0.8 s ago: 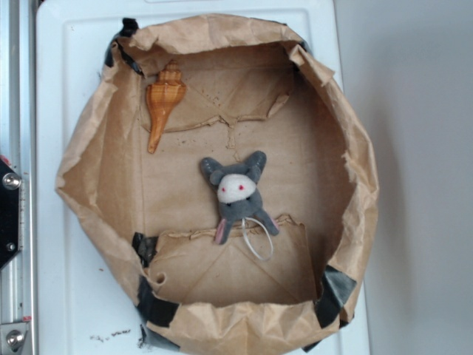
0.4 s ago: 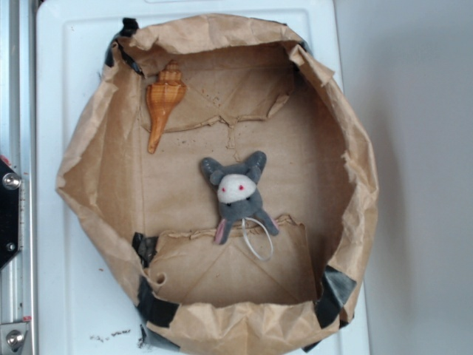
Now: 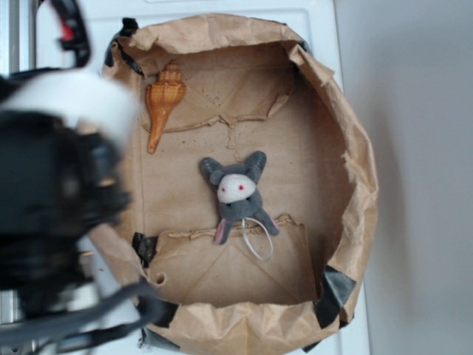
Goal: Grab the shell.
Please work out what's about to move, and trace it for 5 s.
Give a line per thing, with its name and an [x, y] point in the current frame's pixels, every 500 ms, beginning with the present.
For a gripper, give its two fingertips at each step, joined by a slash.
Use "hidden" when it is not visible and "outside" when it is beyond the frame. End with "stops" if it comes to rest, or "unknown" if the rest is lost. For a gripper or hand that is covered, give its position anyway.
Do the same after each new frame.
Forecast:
orange spiral seashell: [165, 101] [165, 101] [165, 101] hidden hidden hidden hidden hidden [163, 101] [159, 99] [156, 94]
black robot gripper: [96, 181]/[92, 255] [103, 135]/[97, 209] [122, 107]/[115, 179] [160, 105]/[153, 175] [198, 104]/[191, 170] [252, 107]/[238, 170] [253, 115]/[238, 176] [208, 117]/[193, 179] [177, 120]/[161, 181] [176, 114]/[158, 176] [181, 92]/[169, 152]

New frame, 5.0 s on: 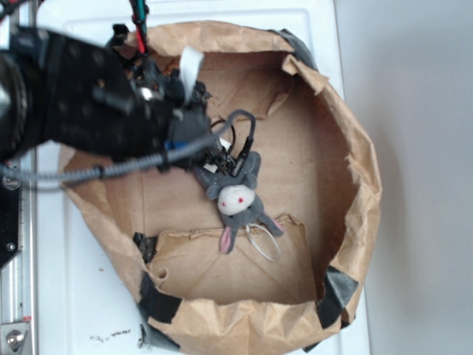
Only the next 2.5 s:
orange spiral seashell: [156, 94] hidden hidden hidden hidden [209, 77]
black robot gripper: [181, 92]/[169, 152] [188, 79]/[175, 137] [195, 65]/[181, 122] [205, 66]/[189, 121] [207, 66]/[191, 120] [201, 65]/[185, 120]

